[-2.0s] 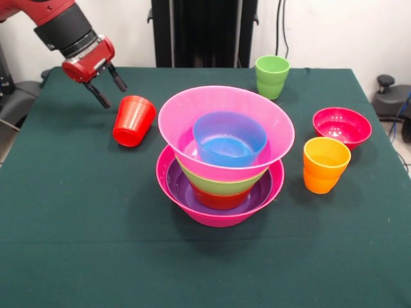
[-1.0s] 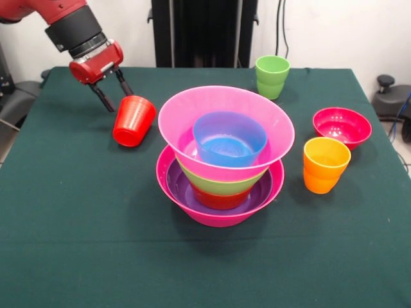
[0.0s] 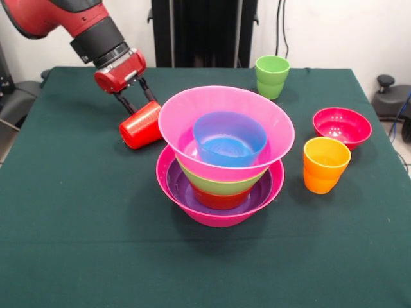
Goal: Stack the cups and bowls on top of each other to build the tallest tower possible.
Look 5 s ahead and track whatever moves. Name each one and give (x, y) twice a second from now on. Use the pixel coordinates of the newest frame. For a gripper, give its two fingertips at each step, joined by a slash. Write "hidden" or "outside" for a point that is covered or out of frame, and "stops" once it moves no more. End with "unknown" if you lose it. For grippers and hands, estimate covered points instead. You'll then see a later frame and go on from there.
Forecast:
red plastic cup: (145, 124) (148, 129) (149, 131) (149, 132) (152, 141) (154, 153) (154, 155) (151, 155) (146, 149) (134, 140) (119, 133)
gripper: (155, 104)/(143, 115) (165, 108)/(153, 119) (163, 111)/(150, 122) (164, 112)/(151, 122) (161, 118)/(147, 128) (156, 131)/(141, 140) (150, 141)/(133, 150) (163, 143)/(145, 153) (156, 137)/(137, 147) (130, 129)/(111, 138) (128, 109)/(111, 118)

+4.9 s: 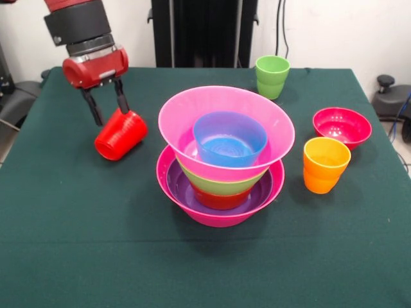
red plastic cup: (121, 134) (108, 130) (110, 130) (115, 131) (121, 134) (126, 136) stops
gripper: (127, 118)/(110, 126) (118, 90)/(100, 97) (92, 73)/(73, 78) (83, 74)/(64, 77) (73, 79)/(53, 78) (87, 82)/(69, 79) (119, 85)/(104, 82) (141, 89)/(128, 86) (156, 93)/(142, 89) (159, 94)/(145, 90) (151, 100)/(137, 96)

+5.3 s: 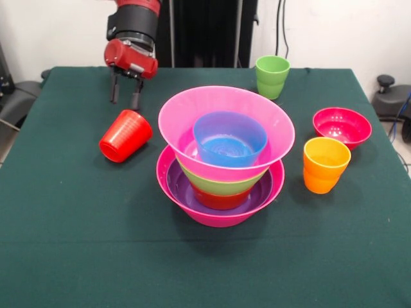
red plastic cup: (126, 135) (126, 135) (126, 135) (128, 134) (133, 135) (134, 142) (136, 147) (141, 147) (146, 139) (147, 129) (143, 113)
gripper: (139, 108)/(123, 103) (132, 120)/(116, 114) (131, 127)/(115, 122) (133, 129)/(115, 124) (136, 127)/(116, 120) (134, 132)/(114, 125) (137, 138)/(116, 131) (134, 132)/(134, 132) (142, 122)/(142, 122) (147, 113)/(147, 113) (143, 97)/(143, 97)

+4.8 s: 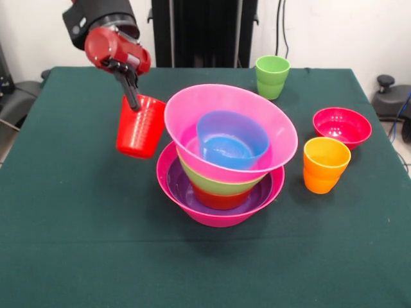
red plastic cup: (141, 126) (144, 100) (136, 78) (144, 57) (134, 48) (133, 39) (145, 26) (148, 4) (136, 6) (134, 2) (159, 13)
gripper: (144, 109)/(144, 109) (146, 83)/(146, 83) (135, 59)/(135, 59) (147, 37)/(147, 37) (128, 38)/(128, 38) (115, 35)/(115, 35) (136, 25)/(136, 25) outside outside outside (147, 11)/(147, 11)

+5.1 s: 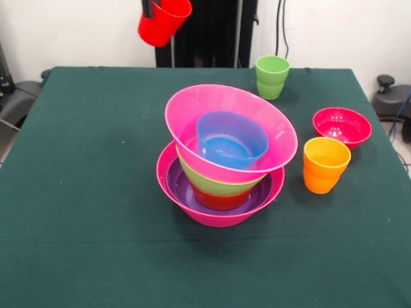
red plastic cup: (165, 15) (186, 19) (207, 34) (224, 57) (241, 61) (238, 59) (228, 59) (221, 53) (217, 35) (220, 32) (235, 47)
large light pink bowl: (231, 133) (231, 133) (231, 133) (231, 134) (236, 141) (238, 147) (237, 146) (222, 134) (226, 138) stops
translucent blue bowl: (232, 141) (232, 141) (232, 141) (233, 142) (240, 149) (241, 151) (238, 152) (225, 141) (230, 145) stops
light green bowl: (223, 165) (223, 165) (223, 165) (223, 165) (229, 169) (230, 172) (228, 172) (219, 163) (220, 168) stops
gripper: (151, 12)/(151, 12) (177, 18)/(177, 18) (198, 33)/(198, 33) (216, 60)/(216, 60) (233, 70)/(233, 70) (235, 67)/(235, 67) (225, 68)/(225, 68) (217, 62)/(217, 62) (212, 42)/(212, 42) (215, 36)/(215, 36) (231, 52)/(231, 52)

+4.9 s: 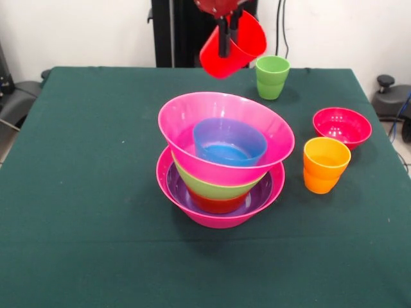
red plastic cup: (233, 45) (250, 67) (243, 91) (247, 105) (255, 109) (254, 125) (250, 134) (247, 133) stops
gripper: (232, 52)/(232, 52) (248, 79)/(248, 79) (239, 101)/(239, 101) (242, 115)/(242, 115) (250, 119)/(250, 119) (255, 117)/(248, 123) (260, 113)/(242, 128) (264, 109)/(246, 125) (311, 56)/(296, 70) (375, 14)/(366, 25) (345, 41)/(332, 51)

